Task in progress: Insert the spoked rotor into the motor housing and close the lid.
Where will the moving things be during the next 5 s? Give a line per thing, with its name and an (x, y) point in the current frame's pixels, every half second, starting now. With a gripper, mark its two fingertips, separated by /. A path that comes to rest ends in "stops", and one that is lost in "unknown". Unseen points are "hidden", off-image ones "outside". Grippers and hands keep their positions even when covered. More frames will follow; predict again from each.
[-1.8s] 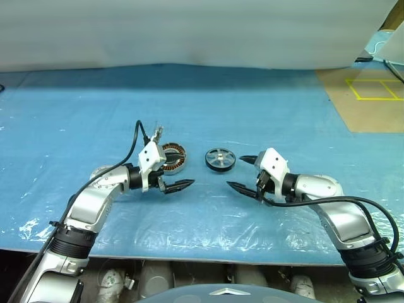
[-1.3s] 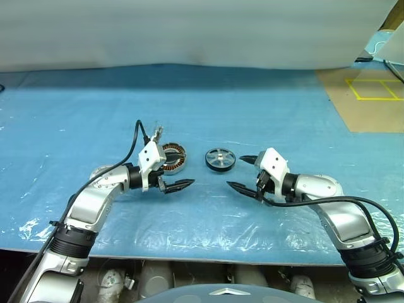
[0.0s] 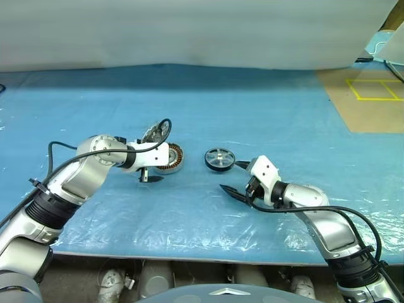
motor housing with copper coils and attached lid: (167, 155) (170, 156) (173, 156) (176, 157) (176, 163) (175, 164) (176, 163) (178, 163) (178, 163) (179, 161) (179, 157)
left gripper: (162, 145)/(164, 178) (167, 151)/(166, 176) (170, 153)/(168, 177) (173, 156)/(169, 178) (172, 164)/(170, 190) (168, 159)/(166, 186) (171, 155)/(168, 181) (173, 157)/(169, 183) (177, 162)/(173, 183) (182, 164)/(179, 181) (184, 162)/(181, 177)

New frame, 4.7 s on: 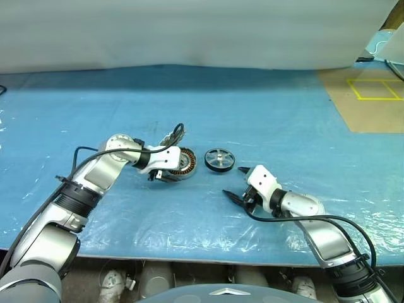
motor housing with copper coils and attached lid: (179, 159) (179, 156) (177, 153) (176, 152) (174, 145) (177, 153) stops
left gripper: (183, 163)/(180, 181) (184, 161)/(182, 175) (181, 152)/(181, 174) (180, 150)/(180, 174) (177, 144)/(176, 170) (178, 156)/(173, 172) (182, 155)/(177, 169) (179, 155)/(175, 177) (183, 152)/(180, 177) (182, 152)/(181, 179) (182, 153)/(179, 182)

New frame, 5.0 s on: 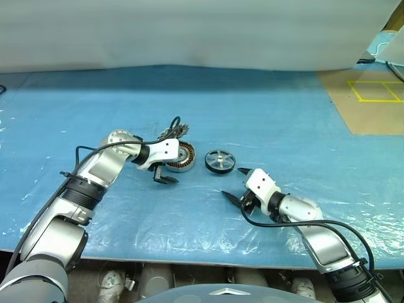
motor housing with copper coils and attached lid: (179, 153) (179, 153) (179, 153) (178, 159) (177, 173) (174, 180) stops
left gripper: (182, 153)/(179, 182) (181, 152)/(178, 181) (182, 154)/(178, 181) (181, 164)/(176, 179) (177, 178)/(172, 193) (174, 184)/(168, 202) (179, 180)/(170, 207) (179, 178)/(171, 208) (179, 171)/(181, 203) (189, 178)/(191, 210) (198, 186)/(200, 217)
right gripper: (237, 169)/(221, 191) (237, 169)/(221, 191) (237, 169)/(221, 191) (238, 169)/(221, 191) (237, 170)/(221, 192) (237, 171)/(222, 193) (238, 172)/(223, 194) (242, 176)/(227, 200) (249, 184)/(234, 209) (259, 191)/(243, 211) (269, 197)/(253, 213)

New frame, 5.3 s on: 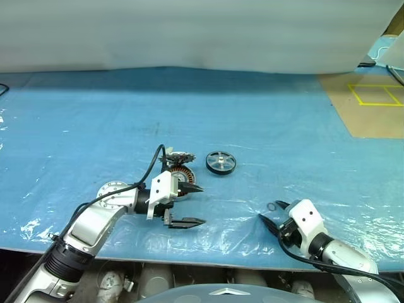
small metal ring: (271, 207) (270, 208) (268, 209) (251, 196) (225, 185) (200, 173) (185, 172) (175, 179) (173, 181) stops
left gripper: (204, 190)/(206, 222) (203, 191)/(205, 221) (203, 183)/(205, 213) (174, 169)/(176, 201) (168, 164)/(175, 192) (161, 158)/(174, 183) (143, 163)/(157, 185) (130, 177)/(142, 200) (129, 184)/(141, 207) stops
right gripper: (275, 201)/(258, 214) (273, 204)/(259, 214) (271, 206)/(264, 212) (253, 193)/(248, 200) (228, 181)/(224, 189) (202, 169)/(200, 178) (186, 168)/(185, 177) (176, 174)/(177, 184) (173, 176)/(174, 186) (171, 175)/(172, 185) (170, 174)/(172, 184)

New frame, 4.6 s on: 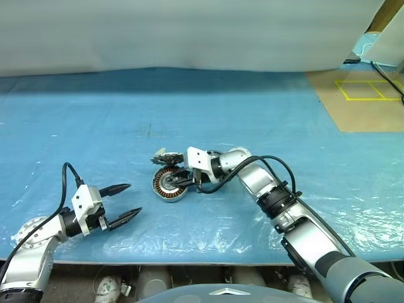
left gripper: (131, 185)/(143, 208) (131, 184)/(142, 206) (132, 185)/(143, 207) (134, 186)/(144, 209) (134, 185)/(145, 208) (135, 186)/(145, 209) (136, 185)/(147, 207) (137, 180)/(149, 202) stops
right gripper: (170, 175)/(172, 184) (170, 174)/(172, 184) (171, 175)/(172, 184) (171, 175)/(172, 185) (171, 174)/(173, 185) (171, 169)/(173, 185) (170, 174)/(170, 180) (168, 177)/(169, 181) (168, 177)/(169, 181) (164, 177)/(164, 181) (162, 175)/(163, 179)

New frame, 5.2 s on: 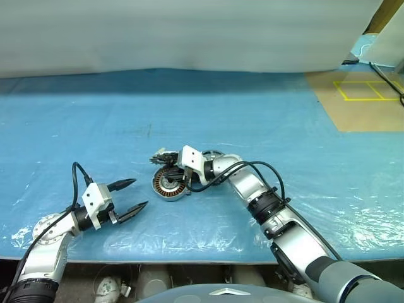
left gripper: (137, 179)/(149, 201) (137, 179)/(149, 200) (140, 179)/(151, 201) (141, 179)/(152, 201) (143, 175)/(154, 198) (145, 172)/(155, 195) (142, 174)/(154, 197) stops
right gripper: (163, 174)/(164, 177) (165, 169)/(166, 173) (168, 170)/(169, 174) (163, 178)/(165, 182) (166, 176)/(167, 180) (169, 173)/(169, 177) (167, 173)/(167, 176) (165, 181)/(165, 184) (167, 180)/(168, 183) stops

